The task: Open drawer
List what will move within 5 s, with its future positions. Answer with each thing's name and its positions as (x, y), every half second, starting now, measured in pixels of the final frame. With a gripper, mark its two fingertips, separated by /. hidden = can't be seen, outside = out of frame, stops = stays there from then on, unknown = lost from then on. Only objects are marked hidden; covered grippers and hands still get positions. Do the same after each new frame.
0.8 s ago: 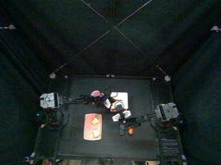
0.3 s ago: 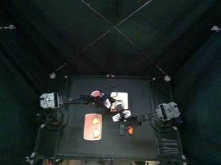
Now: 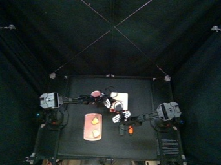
red-fronted drawer: (118, 106) (117, 110) (117, 110) (117, 111) stops
robot's left gripper: (115, 99)/(117, 102) (115, 99)/(117, 102) (116, 99)/(117, 102) (116, 99)/(117, 101) (115, 99)/(117, 101) (114, 99)/(116, 102) (114, 99)/(116, 102) (114, 99)/(115, 102) (114, 99)/(115, 102) (111, 100)/(112, 103) (111, 99)/(112, 102)
robot's right gripper: (115, 116)/(119, 114) (116, 120)/(119, 118) (116, 125)/(117, 124) (117, 124)/(119, 123) (121, 120)/(123, 119) (124, 120)/(126, 119) (122, 120)/(123, 119) (119, 123)/(121, 122) (116, 123)/(122, 122) (114, 122)/(120, 121) (114, 123)/(120, 121)

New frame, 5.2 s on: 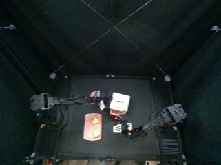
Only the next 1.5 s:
robot's left gripper: (111, 99)/(112, 102) (114, 100)/(115, 104) (115, 102)/(116, 105) (115, 102)/(116, 105)
robot's right gripper: (113, 123)/(119, 122) (112, 120)/(119, 120) (113, 118)/(119, 118) (113, 118)/(119, 118)

